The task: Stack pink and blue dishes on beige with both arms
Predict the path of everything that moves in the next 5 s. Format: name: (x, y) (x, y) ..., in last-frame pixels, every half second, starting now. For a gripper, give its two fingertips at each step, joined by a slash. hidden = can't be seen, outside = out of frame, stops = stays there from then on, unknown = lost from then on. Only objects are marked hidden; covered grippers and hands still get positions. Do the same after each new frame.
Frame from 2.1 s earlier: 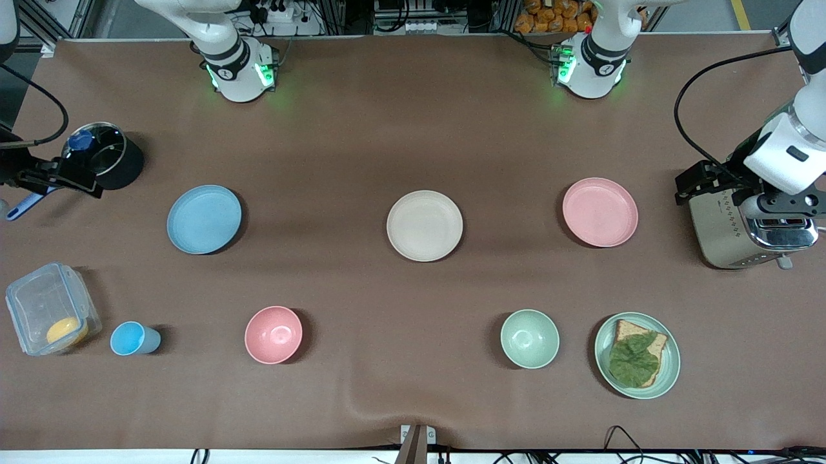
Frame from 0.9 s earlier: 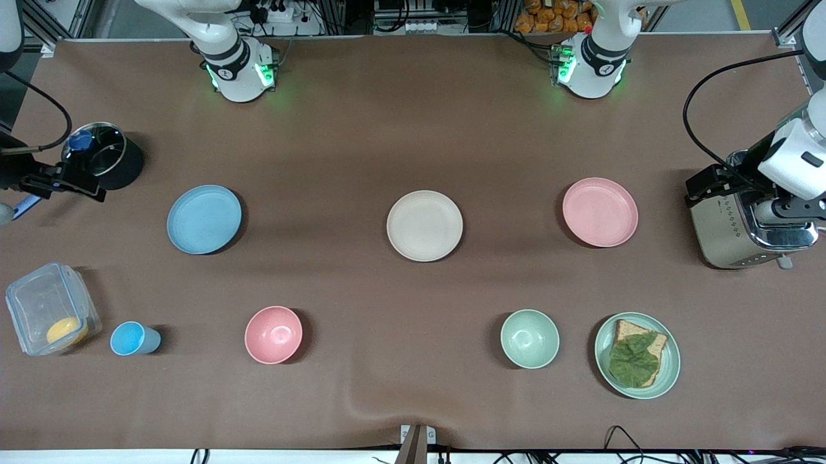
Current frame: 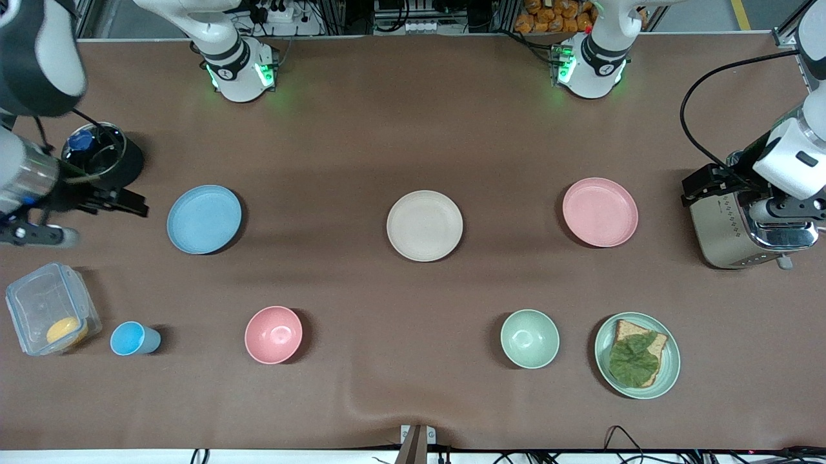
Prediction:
pink plate: (600, 211) (600, 211) (600, 211) (600, 211) (600, 211) (596, 216) (589, 223) (586, 228) (541, 230) (489, 232) (437, 234)
robot's left gripper: (684, 204)/(736, 203) (667, 213)/(716, 213) (624, 243)/(664, 242) (612, 227)/(647, 228) (613, 220)/(644, 222) (618, 222)/(630, 223) (623, 223)/(626, 224) (624, 226)/(625, 226) (622, 235)/(623, 236) (518, 242)/(520, 242) (475, 231)/(476, 231)
robot's right gripper: (98, 210)/(144, 212) (175, 235)/(211, 239) (205, 228)/(238, 234) (223, 226)/(254, 233) (200, 230)/(232, 238) (140, 233)/(171, 233) (148, 226)/(177, 222) (160, 221)/(184, 218) (180, 217)/(183, 217) stops

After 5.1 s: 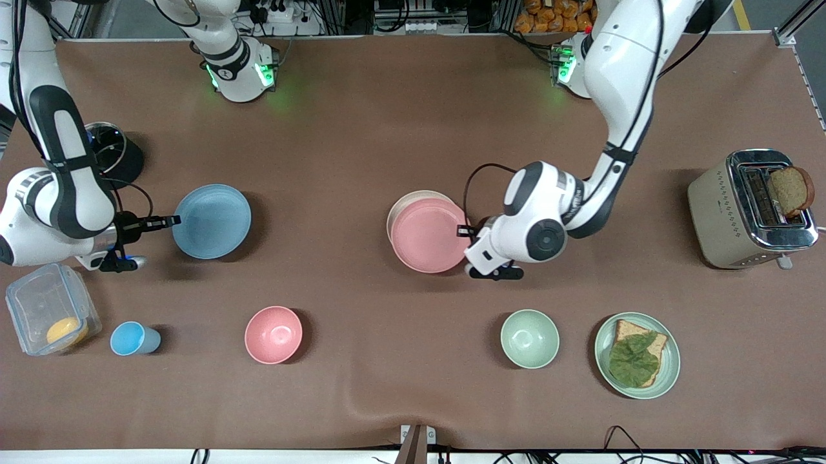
blue plate: (212, 220) (263, 224) (331, 219) (401, 210) (421, 212) (423, 218) stops
robot's left gripper: (468, 230)/(470, 230) (453, 220)/(466, 221) (491, 251)/(527, 252) (558, 259)/(600, 260) (609, 240)/(657, 240) (665, 226)/(715, 221) (698, 204)/(747, 199) (691, 196)/(740, 192) stops
robot's right gripper: (178, 219)/(178, 219) (212, 221)/(213, 221) (295, 211)/(296, 211) (370, 196)/(371, 196) (394, 201)/(396, 201) (373, 217)/(397, 223) (260, 240)/(294, 249) (145, 245)/(184, 253) (70, 206)/(116, 213) (43, 171)/(94, 177) (51, 173)/(101, 179)

